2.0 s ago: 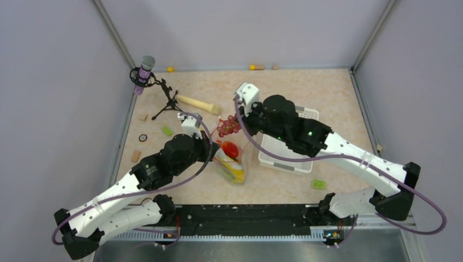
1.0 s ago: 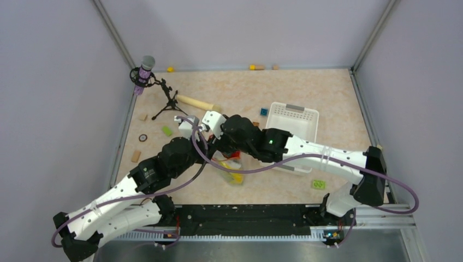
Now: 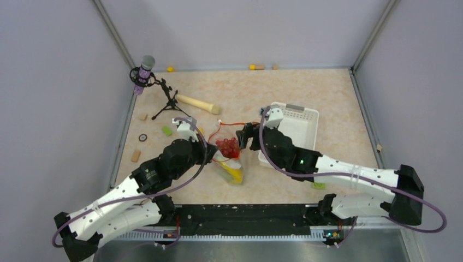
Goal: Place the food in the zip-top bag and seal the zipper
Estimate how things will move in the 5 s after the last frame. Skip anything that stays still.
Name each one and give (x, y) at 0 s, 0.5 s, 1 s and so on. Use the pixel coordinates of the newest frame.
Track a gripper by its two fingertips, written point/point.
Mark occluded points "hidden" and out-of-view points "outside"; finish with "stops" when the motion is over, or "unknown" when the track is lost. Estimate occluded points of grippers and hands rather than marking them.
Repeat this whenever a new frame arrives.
yellow banana: (233, 172) (242, 170) (247, 156) stops
red-orange toy fruit: (230, 152) (232, 153) hidden (221, 151) stops
green cucumber: (224, 172) (234, 174) hidden hidden hidden hidden hidden hidden hidden hidden hidden
robot's left gripper: (217, 147)/(217, 147) (226, 149)/(226, 149) (235, 147)/(244, 148) (213, 141)/(232, 144) (174, 146)/(195, 138) (190, 139)/(208, 141) (199, 129)/(214, 139) (198, 127)/(212, 136) (203, 130)/(213, 140) (210, 135)/(213, 139) (214, 140)/(214, 140)
robot's right gripper: (238, 131)/(256, 128) (228, 133)/(229, 133) (222, 127)/(222, 127) (227, 127)/(227, 127) (229, 125)/(230, 125) (230, 129)/(231, 128) (230, 132)/(231, 132) (231, 134)/(231, 133) (233, 137)/(233, 136) (233, 138)/(233, 138) (233, 136)/(234, 134)

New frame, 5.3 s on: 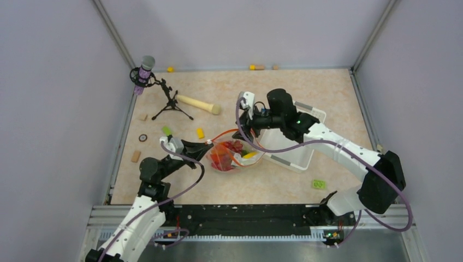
clear zip-top bag with orange zipper: (234, 151) (234, 153) (234, 154) (234, 155) (234, 155) (233, 155) (233, 156) (233, 156) (232, 155) (225, 152) (221, 151)
bunch of red grapes: (234, 147) (234, 148) (236, 149) (237, 150) (236, 150) (236, 150) (235, 150) (234, 152) (228, 156) (215, 160) (210, 158)
yellow banana: (249, 156) (249, 156) (249, 156) (249, 156) (249, 156) (249, 156) (249, 156) (249, 157) (248, 158) (244, 159) (240, 159)
red-orange toy fruit: (220, 155) (221, 158) (219, 159) (219, 159) (219, 159) (219, 159) (219, 159) (219, 157) (217, 154) (211, 149) (205, 147)
robot's left gripper: (213, 143)/(213, 143) (213, 145)/(213, 145) (212, 147)/(212, 147) (211, 148)/(211, 148) (211, 148)/(211, 148) (212, 148)/(212, 148) (211, 148)/(211, 148) (209, 148)/(209, 148) (206, 143)/(206, 143) (195, 134)/(195, 134) (189, 131)/(189, 131)
robot's right gripper: (232, 136)/(235, 123) (213, 152)/(211, 132) (206, 151)/(205, 144) (206, 151)/(206, 148) (206, 151)/(205, 148) (204, 154)/(203, 149) (204, 151)/(203, 150) (210, 148)/(210, 147) (222, 144)/(222, 142) (240, 136)/(241, 135) (252, 140)/(253, 139)

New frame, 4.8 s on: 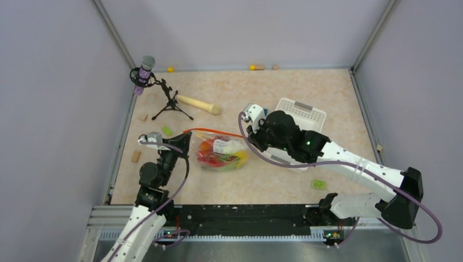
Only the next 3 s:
clear zip-top bag with orange zipper: (221, 151) (221, 150) (221, 147) (225, 139) (231, 129) stops
bunch of red grapes: (210, 159) (209, 156) (208, 152) (214, 140) (227, 118) stops
yellow banana: (239, 159) (240, 161) (240, 159) (243, 149) (245, 138) stops
red-orange toy fruit: (205, 148) (205, 146) (208, 145) (213, 140) (218, 127) stops
green cucumber: (226, 166) (225, 165) (223, 164) (222, 158) (223, 149) stops
robot's left gripper: (189, 131)/(189, 131) (193, 132)/(193, 132) (192, 130)/(192, 130) (179, 135)/(196, 130) (171, 144)/(187, 137) (171, 148)/(187, 139) (171, 152)/(187, 141)
robot's right gripper: (248, 138)/(249, 137) (253, 149)/(254, 149) (253, 144)/(253, 144) (256, 123)/(257, 123) (250, 111)/(267, 109) (281, 113)/(303, 117) (309, 136)/(330, 147)

